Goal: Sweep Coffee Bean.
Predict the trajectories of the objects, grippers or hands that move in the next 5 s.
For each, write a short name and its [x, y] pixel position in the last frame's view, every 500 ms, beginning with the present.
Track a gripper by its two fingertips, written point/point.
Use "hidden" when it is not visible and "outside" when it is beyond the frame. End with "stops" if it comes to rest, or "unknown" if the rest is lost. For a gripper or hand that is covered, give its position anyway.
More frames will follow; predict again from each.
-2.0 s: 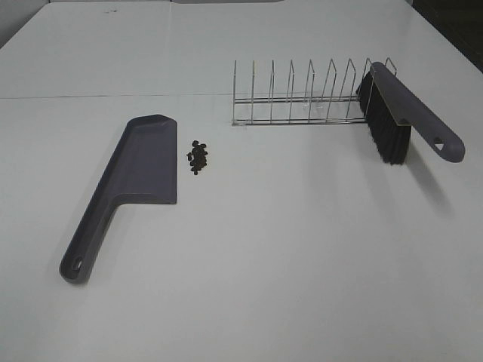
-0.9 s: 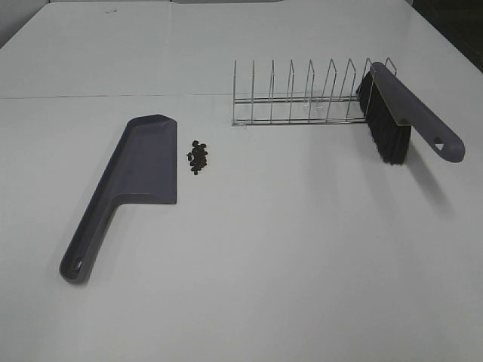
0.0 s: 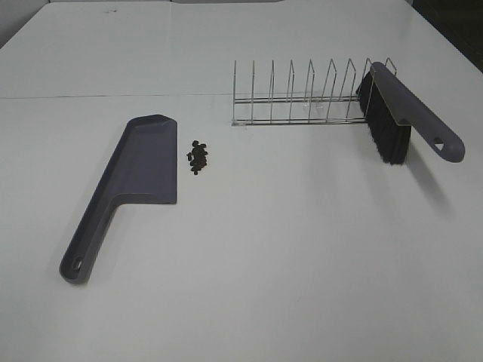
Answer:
left gripper: outside outside outside outside outside outside outside outside [37, 165]/[89, 162] [70, 221]/[118, 224] [83, 228]/[115, 230]

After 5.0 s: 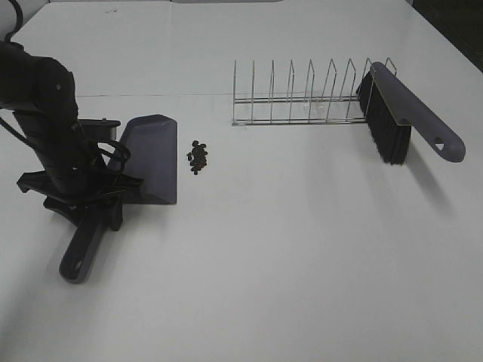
gray dustpan: [130, 183] [132, 184] [112, 159] [112, 160] [112, 160] [112, 160] [112, 161] [112, 162] [112, 163] [108, 167] [111, 177]
gray brush with black bristles: [402, 117] [402, 117] [402, 117] [402, 117] [402, 117] [402, 117] [402, 117] [407, 117] [411, 100] [422, 69] [405, 78]
left gripper: [83, 228]/[115, 230] [84, 228]/[107, 230] [63, 204]/[86, 207] [63, 204]/[86, 207] [63, 204]/[86, 207] [63, 204]/[86, 207] [63, 205]/[86, 207] [62, 206]/[85, 208] [62, 207]/[85, 209] [57, 210]/[82, 213] [60, 220]/[85, 223]
right gripper: outside outside outside outside outside [379, 55]/[424, 52] [376, 87]/[415, 83] [382, 104]/[404, 101] [387, 88]/[408, 85] [401, 59]/[424, 54] [384, 69]/[408, 64]

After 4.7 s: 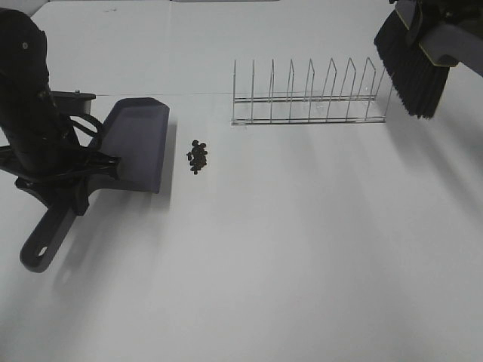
gray dustpan: [106, 170] [116, 184] [125, 199] stops
gray brush with black bristles: [427, 54] [385, 99] [344, 143] [287, 152] [228, 155] [249, 125] [364, 58] [385, 96] [344, 133] [259, 155] [202, 149]
dark coffee beans: [198, 157] [198, 157] [198, 157] [176, 165] [151, 174] [137, 181] [136, 183] stops
left gripper: [55, 212]/[81, 215] [65, 227]/[90, 230] [74, 243]/[98, 246] stops
right gripper: [409, 44]/[432, 39] [363, 90]/[386, 86] [316, 137]/[340, 133] [259, 145]/[283, 141] [199, 147]/[224, 143] [220, 116]/[245, 112] [331, 47]/[357, 42] [353, 88]/[379, 84] [314, 128]/[339, 123] [232, 151]/[255, 145] [172, 145]/[196, 139]

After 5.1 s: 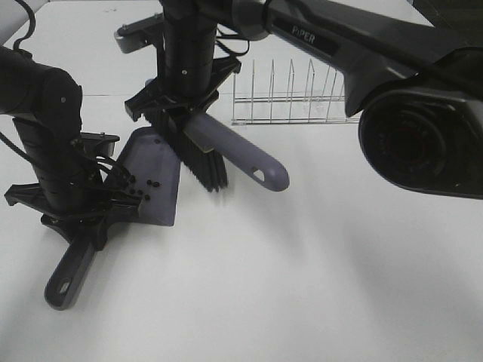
gray dustpan: [126, 202] [126, 202] [126, 202] [126, 202] [126, 202] [126, 202] [126, 202] [126, 202] [126, 202] [132, 195] [145, 187]
gray brush with black bristles: [207, 137] [243, 101] [285, 81] [355, 61] [412, 100] [432, 110] [418, 111] [406, 114] [397, 115] [392, 115] [392, 115]
dark coffee beans: [134, 186] [134, 186] [134, 186] [134, 186] [134, 186] [134, 186] [134, 186] [134, 186] [134, 186] [137, 182] [146, 175]
left gripper: [75, 247]/[100, 250] [75, 247]/[100, 250] [75, 247]/[100, 250] [75, 247]/[100, 250] [75, 247]/[100, 250] [75, 247]/[100, 250] [75, 247]/[100, 250] [75, 247]/[100, 250] [75, 247]/[100, 250] [82, 241]/[107, 244] [96, 233]/[122, 235]
right gripper: [177, 133]/[200, 127] [213, 97]/[236, 91] [257, 76]/[280, 72] [330, 52]/[352, 48] [386, 94]/[408, 90] [405, 106]/[428, 102] [394, 102]/[416, 98] [384, 103]/[405, 99] [375, 97]/[411, 94] [371, 77]/[425, 74] [373, 68]/[430, 65]

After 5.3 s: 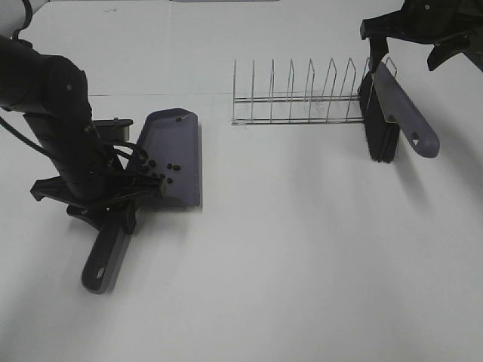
dark coffee beans: [152, 172] [149, 185] stops
left gripper: [103, 232]/[130, 233] [77, 201]/[119, 203] [24, 151]/[52, 155] [0, 136]/[0, 134] outside outside outside outside outside outside outside
right gripper: [374, 72]/[431, 70] [387, 52]/[451, 50] [411, 73]/[471, 70] [434, 109]/[481, 108] outside outside outside outside outside outside outside

